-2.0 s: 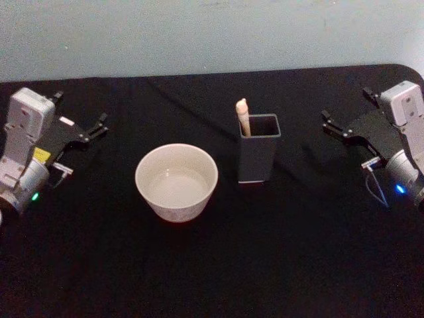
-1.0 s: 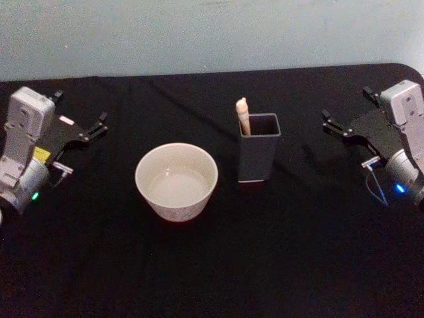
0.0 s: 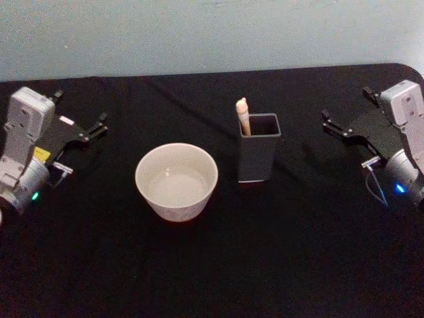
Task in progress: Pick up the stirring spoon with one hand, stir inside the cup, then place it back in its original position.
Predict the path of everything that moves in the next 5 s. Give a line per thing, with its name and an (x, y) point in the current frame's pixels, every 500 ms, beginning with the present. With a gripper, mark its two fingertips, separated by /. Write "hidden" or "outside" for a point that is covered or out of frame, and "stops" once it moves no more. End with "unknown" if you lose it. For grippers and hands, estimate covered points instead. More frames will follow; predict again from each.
metal spoon with cream handle: (247, 137) (247, 137) (247, 137) (247, 137) (247, 137) (247, 137) (247, 137) (247, 137) (247, 136) (247, 135) (249, 123)
robot's right gripper: (326, 112)/(365, 90) (323, 102)/(363, 79) (297, 98)/(336, 74) (260, 126)/(295, 100) (239, 128)/(272, 101) (228, 122)/(261, 98) (224, 120)/(258, 98) (225, 120)/(257, 98) (231, 115)/(250, 102) (238, 111)/(245, 106) (241, 98)/(248, 93)

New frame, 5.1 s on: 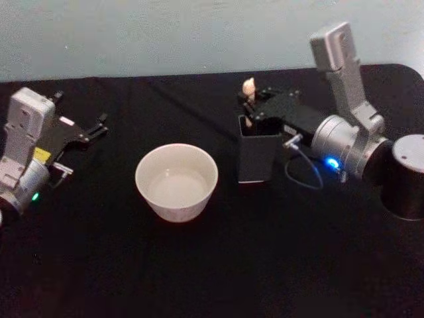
metal spoon with cream handle: (249, 121) (256, 87) (240, 80) (205, 107) (182, 134) (174, 150) (180, 150) (188, 161) (179, 172) (172, 163) (182, 158)
robot's right gripper: (243, 92)/(250, 87) (259, 44)/(268, 40) (239, 38)/(248, 33) (196, 77)/(204, 71) (175, 105)/(183, 98) (167, 124)/(174, 118) (173, 126)/(181, 120) (184, 136)/(191, 130) (172, 153)/(179, 146) (160, 137)/(167, 131) (179, 125)/(186, 119)

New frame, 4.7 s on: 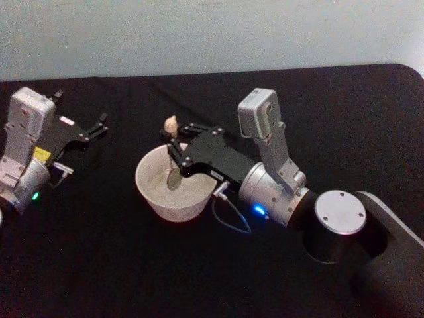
metal spoon with cream handle: (172, 154) (189, 160) (189, 171) (175, 171) (172, 155) (185, 154) (187, 171) (172, 174) (172, 149) (195, 119) (218, 88)
robot's right gripper: (164, 130)/(172, 123) (186, 130)/(193, 124) (185, 149)/(191, 142) (164, 149)/(171, 142) (163, 126)/(170, 120) (179, 125)/(186, 119) (183, 144)/(189, 138) (164, 149)/(171, 142) (165, 124)/(172, 118) (175, 116)/(183, 110) (192, 69)/(201, 63)

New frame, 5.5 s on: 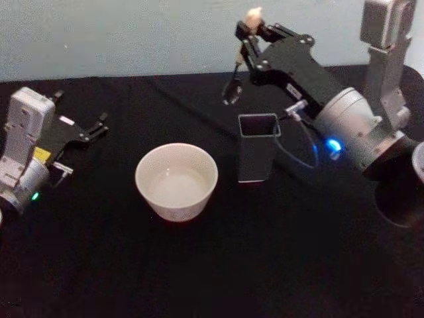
metal spoon with cream handle: (240, 58) (255, 77) (262, 98) (260, 119) (258, 132) (257, 139) (253, 139) (247, 138) stops
robot's right gripper: (245, 24)/(254, 19) (264, 48)/(273, 43) (261, 62)/(270, 58) (259, 91)/(267, 87) (258, 104)/(266, 100) (256, 111)/(264, 107) (255, 111)/(264, 107) (246, 114)/(271, 102) (240, 118)/(278, 99) (277, 62)/(319, 50) (303, 100)/(344, 90)

